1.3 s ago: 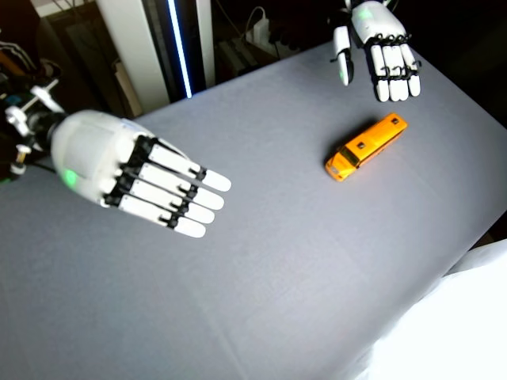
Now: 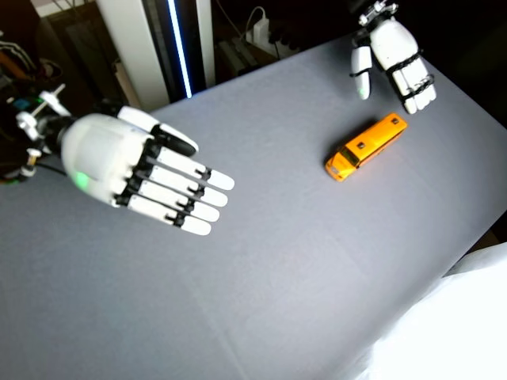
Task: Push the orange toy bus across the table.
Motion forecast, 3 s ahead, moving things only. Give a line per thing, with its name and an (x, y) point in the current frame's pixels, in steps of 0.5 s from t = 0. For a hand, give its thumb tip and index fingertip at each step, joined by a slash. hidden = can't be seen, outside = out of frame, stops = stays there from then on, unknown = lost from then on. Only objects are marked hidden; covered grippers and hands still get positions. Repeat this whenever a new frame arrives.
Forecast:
orange toy bus: (366, 146) (366, 146) (348, 160) (318, 182) (287, 204) (256, 228) (225, 251)
left robot hand: (196, 150)/(232, 184) (196, 150)/(233, 183) (196, 150)/(233, 183) (196, 150)/(233, 182) (192, 145)/(232, 172) (181, 133)/(229, 147) (171, 120)/(225, 122)
right robot hand: (364, 97)/(412, 112) (362, 99)/(406, 115) (351, 102)/(396, 121) (336, 107)/(382, 129) (333, 99)/(382, 119) (347, 74)/(406, 83) (360, 49)/(429, 47)

